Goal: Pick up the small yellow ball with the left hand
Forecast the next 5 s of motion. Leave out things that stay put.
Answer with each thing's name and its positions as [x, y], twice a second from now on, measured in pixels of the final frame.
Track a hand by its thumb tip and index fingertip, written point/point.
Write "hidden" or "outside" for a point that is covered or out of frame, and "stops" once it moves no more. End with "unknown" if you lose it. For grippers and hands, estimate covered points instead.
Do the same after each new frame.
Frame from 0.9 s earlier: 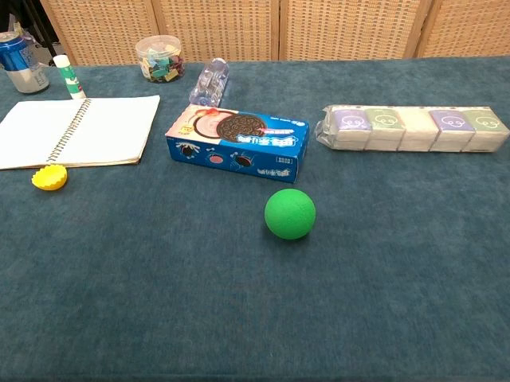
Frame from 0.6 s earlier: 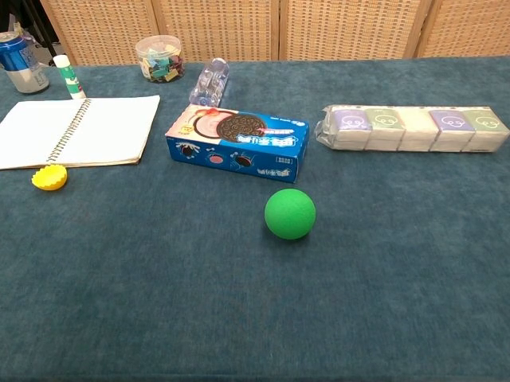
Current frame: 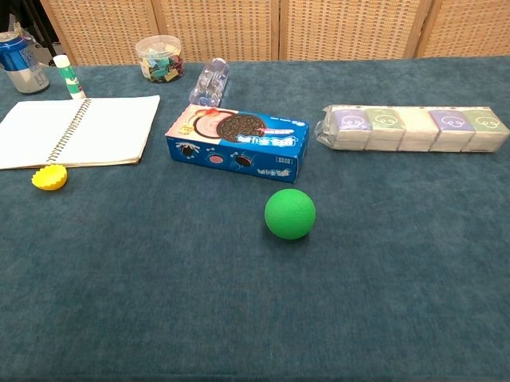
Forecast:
small yellow ball: hidden hidden hidden hidden hidden hidden hidden hidden [20, 167] [37, 169] [47, 172]
left robot hand: outside outside outside outside outside outside outside outside [15, 174]/[21, 153] [33, 175]/[37, 155] [40, 177]/[48, 145]

